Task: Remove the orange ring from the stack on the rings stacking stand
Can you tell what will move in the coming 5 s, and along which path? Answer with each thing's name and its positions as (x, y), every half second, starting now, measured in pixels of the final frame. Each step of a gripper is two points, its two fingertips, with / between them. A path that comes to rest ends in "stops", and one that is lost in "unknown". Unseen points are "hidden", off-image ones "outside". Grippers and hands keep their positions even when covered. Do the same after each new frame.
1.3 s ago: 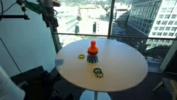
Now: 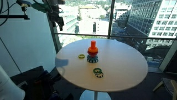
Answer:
gripper: (61, 31)/(55, 28) (71, 32)/(65, 29) (78, 34)/(73, 32) (85, 39)/(79, 36) (87, 41)/(82, 38) (87, 44)/(82, 40) (88, 49)/(84, 45) (90, 51)/(86, 47) (92, 52)/(87, 48) stops

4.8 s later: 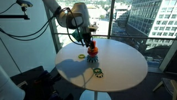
orange ring: (93, 49) (93, 49) (94, 48) (95, 46) (96, 43) (95, 37) (91, 41) (87, 47) (83, 53) (80, 58) (79, 61)
gripper: (92, 52)/(88, 48) (92, 53)/(88, 48) (92, 52)/(89, 49) (93, 49)/(91, 47) (93, 46)/(91, 43) (93, 40)/(90, 38) (86, 38)/(84, 36) (82, 44)/(79, 42) (79, 55)/(77, 52) (79, 60)/(75, 54) (79, 58)/(75, 53)

